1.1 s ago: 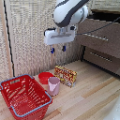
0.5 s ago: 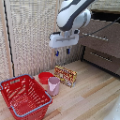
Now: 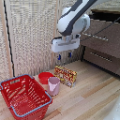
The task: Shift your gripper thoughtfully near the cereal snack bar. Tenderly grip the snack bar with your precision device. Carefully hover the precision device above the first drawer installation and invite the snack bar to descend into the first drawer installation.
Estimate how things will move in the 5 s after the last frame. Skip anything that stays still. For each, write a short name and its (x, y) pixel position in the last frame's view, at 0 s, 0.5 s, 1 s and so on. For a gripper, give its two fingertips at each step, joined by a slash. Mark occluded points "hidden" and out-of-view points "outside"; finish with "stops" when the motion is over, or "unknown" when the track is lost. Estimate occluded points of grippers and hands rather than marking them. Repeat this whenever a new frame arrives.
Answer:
yellow and red cereal snack box: (66, 76) (66, 76) (66, 76) (66, 76) (66, 75) (66, 67) (66, 58) (65, 47) (65, 31) (65, 16) (69, 4)
gripper: (70, 57)/(61, 59) (69, 63)/(60, 65) (68, 68)/(59, 71) (68, 72)/(59, 75) (67, 72)/(60, 74) (66, 71)/(63, 72) (66, 60)/(64, 61) (64, 45)/(62, 45) (64, 29)/(61, 30) (64, 14)/(61, 14) (68, 1)/(65, 1)

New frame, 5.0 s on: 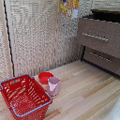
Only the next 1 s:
yellow and red cereal snack box: (69, 4) (83, 0) (98, 0)
gripper: (68, 1)/(65, 1) outside outside

